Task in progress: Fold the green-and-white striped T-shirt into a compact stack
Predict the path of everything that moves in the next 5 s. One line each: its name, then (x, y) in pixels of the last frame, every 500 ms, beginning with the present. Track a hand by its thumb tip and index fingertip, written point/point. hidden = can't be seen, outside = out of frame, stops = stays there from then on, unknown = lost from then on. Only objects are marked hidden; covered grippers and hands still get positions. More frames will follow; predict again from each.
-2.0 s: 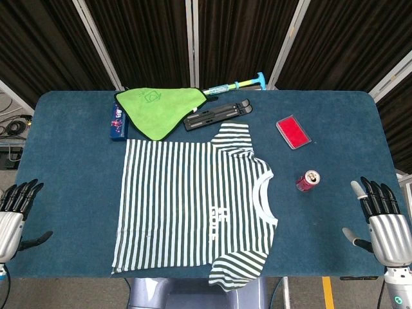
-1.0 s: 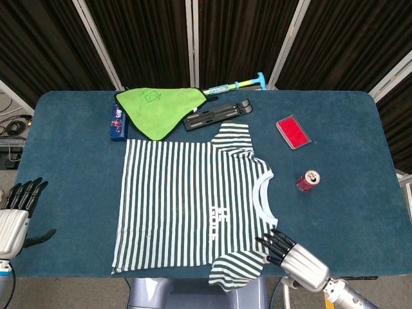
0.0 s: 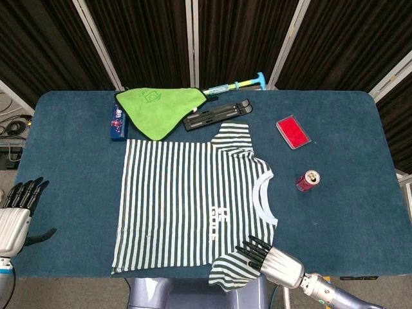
left robot hand: (56, 229)/(49, 182) (55, 228)/(47, 180) (54, 228)/(46, 180) (54, 228)/(46, 180) (54, 228)/(46, 180) (72, 234)/(70, 193) (104, 257)/(111, 239) (111, 274)/(120, 258) (115, 278)/(124, 262) (117, 274)/(125, 260) (118, 270)/(125, 259)
right robot hand: (265, 278)/(248, 264) (259, 275)/(242, 263) (255, 273)/(238, 260) (254, 272)/(237, 259) (254, 272)/(241, 261) (253, 270)/(242, 260) (252, 267)/(243, 258) (252, 265)/(244, 255) (252, 264)/(245, 255) stops

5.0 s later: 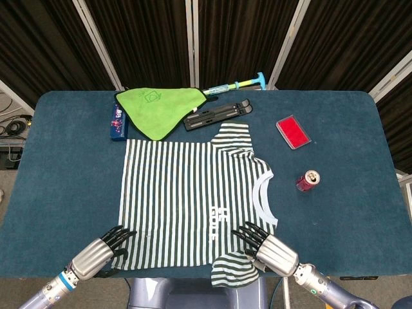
green-and-white striped T-shirt: (194, 205) (194, 205) (194, 205) (194, 205) (194, 205) (193, 212) (191, 222) (190, 229) (190, 235) (190, 238) (190, 239)
left robot hand: (118, 270)/(125, 259) (119, 269)/(125, 260) (120, 267)/(124, 261) (120, 266)/(124, 261) (120, 267)/(123, 262) (113, 281)/(117, 276) (107, 292)/(111, 288) (105, 300)/(108, 296) (106, 307)/(110, 303) (108, 308)/(112, 308) (107, 308)/(111, 307)
right robot hand: (252, 261)/(246, 254) (252, 261)/(246, 254) (252, 260)/(246, 254) (251, 259)/(245, 253) (249, 259)/(243, 253) (250, 270)/(244, 263) (251, 291)/(243, 283) (251, 300)/(244, 292) (252, 306)/(244, 299) (252, 308)/(245, 304) (251, 308)/(244, 303)

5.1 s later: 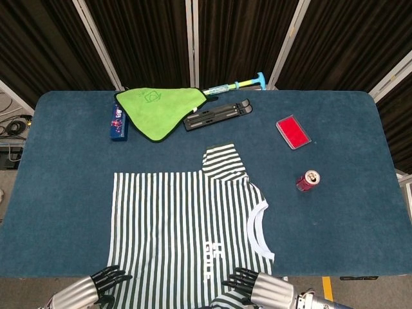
green-and-white striped T-shirt: (190, 239) (190, 236) (190, 223) (191, 214) (191, 208) (191, 204) (191, 201) stops
left robot hand: (107, 308)/(111, 306) (106, 291)/(110, 286) (107, 263)/(111, 259) (108, 233)/(111, 228) (109, 212)/(113, 208) (110, 196)/(113, 192) (115, 187)/(117, 183) (116, 184)/(118, 179) (117, 181)/(119, 176) (117, 181)/(118, 171) (114, 183)/(113, 144)
right robot hand: (251, 308)/(243, 303) (251, 293)/(243, 285) (248, 260)/(241, 252) (245, 228)/(240, 220) (244, 206)/(239, 197) (239, 190)/(234, 182) (237, 176)/(233, 169) (236, 170)/(233, 163) (237, 166)/(233, 158) (239, 163)/(235, 155) (240, 164)/(235, 155)

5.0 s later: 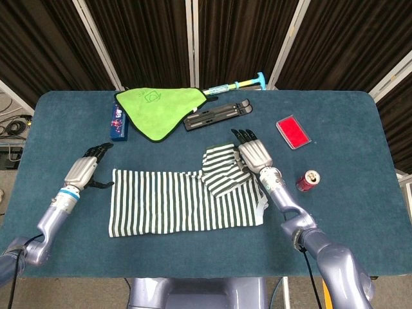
left robot hand: (114, 183)/(113, 145) (108, 178)/(107, 138) (101, 181)/(98, 140) (79, 190)/(73, 147) (61, 195)/(51, 151) (60, 193)/(50, 150) (61, 192)/(51, 150) (61, 192)/(51, 150) (61, 192)/(51, 149) (63, 193)/(53, 150) (65, 195)/(56, 151)
right robot hand: (239, 164)/(235, 155) (240, 164)/(235, 150) (245, 175)/(228, 143) (247, 179)/(229, 145) (241, 170)/(224, 137) (223, 158)/(211, 135) (218, 156)/(210, 140) (219, 158)/(213, 146) (218, 159)/(213, 150) (217, 157)/(212, 149) (217, 161)/(211, 153)

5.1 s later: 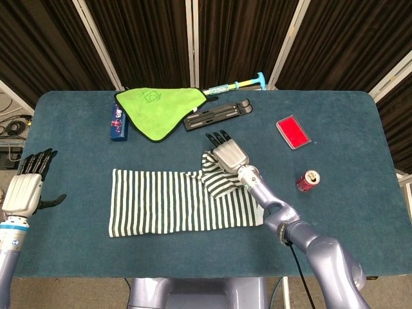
left robot hand: (66, 195)/(57, 151) (68, 197)/(61, 153) (70, 199)/(63, 155) (71, 200)/(65, 156) (71, 200)/(64, 155) (70, 199)/(63, 154) (68, 197)/(61, 153) (69, 198)/(62, 154) (72, 200)/(66, 155) (74, 201)/(68, 157) (75, 202)/(70, 158)
right robot hand: (217, 162)/(211, 155) (222, 172)/(216, 165) (226, 179)/(221, 172) (228, 185)/(222, 178) (230, 189)/(216, 172) (216, 184)/(197, 166) (207, 173)/(192, 159) (215, 169)/(203, 155) (227, 169)/(218, 156) (239, 177)/(233, 164) (241, 184)/(234, 172)

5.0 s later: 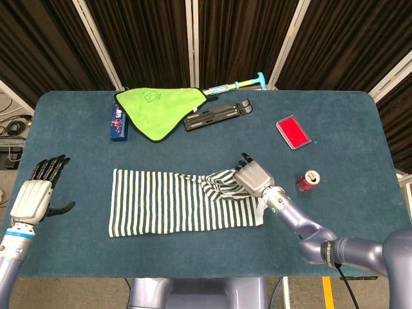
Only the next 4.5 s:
left robot hand: (75, 202)/(70, 158) (76, 203)/(71, 158) (75, 203)/(70, 159) (85, 210)/(85, 167) (97, 213)/(107, 178) (105, 209)/(118, 190) (107, 209)/(120, 195) (110, 210)/(123, 197) (116, 208)/(127, 199) (122, 204)/(128, 199)
right robot hand: (241, 184)/(234, 172) (242, 191)/(235, 178) (243, 191)/(232, 175) (285, 194)/(273, 156) (320, 211)/(326, 166) (331, 210)/(343, 165) (332, 208)/(345, 164) (332, 208)/(346, 163) stops

